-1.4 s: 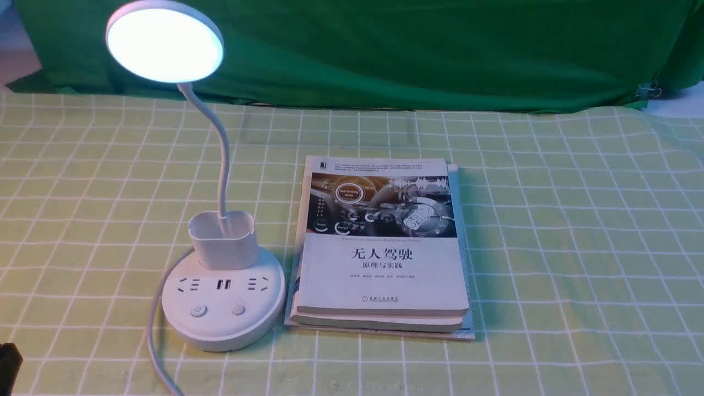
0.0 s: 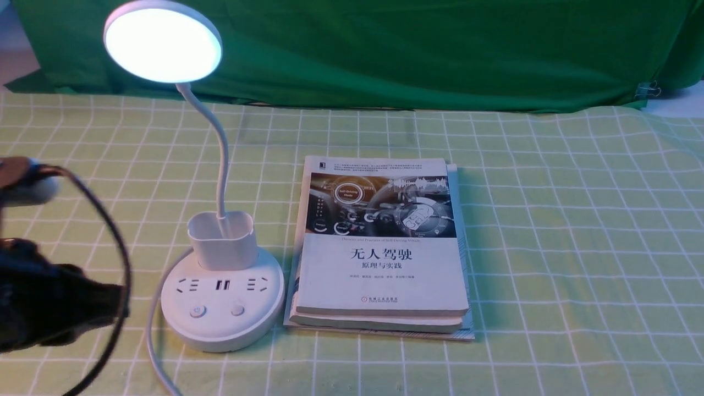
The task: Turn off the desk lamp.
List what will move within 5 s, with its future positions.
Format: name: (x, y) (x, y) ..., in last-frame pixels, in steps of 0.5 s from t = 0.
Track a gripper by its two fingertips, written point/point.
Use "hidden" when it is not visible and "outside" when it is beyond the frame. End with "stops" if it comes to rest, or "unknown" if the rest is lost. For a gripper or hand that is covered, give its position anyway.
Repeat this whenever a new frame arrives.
robot's left gripper: (100, 309)/(101, 309) (223, 315)/(223, 315) (243, 305)/(243, 305) (244, 294)/(244, 294) (245, 311)/(245, 312) (240, 290)/(240, 290) (186, 282)/(186, 282) (105, 296)/(106, 296) (99, 295)/(100, 295) outside (21, 358)/(22, 358)

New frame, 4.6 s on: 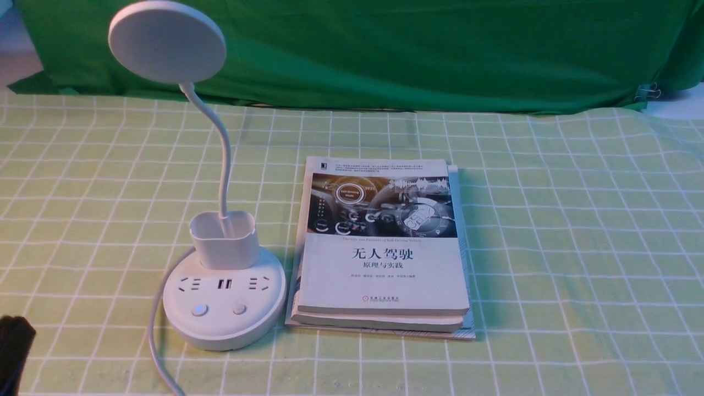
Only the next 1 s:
robot's left gripper: (2, 327)/(3, 327) (21, 358)/(22, 358) (21, 358)/(22, 358)

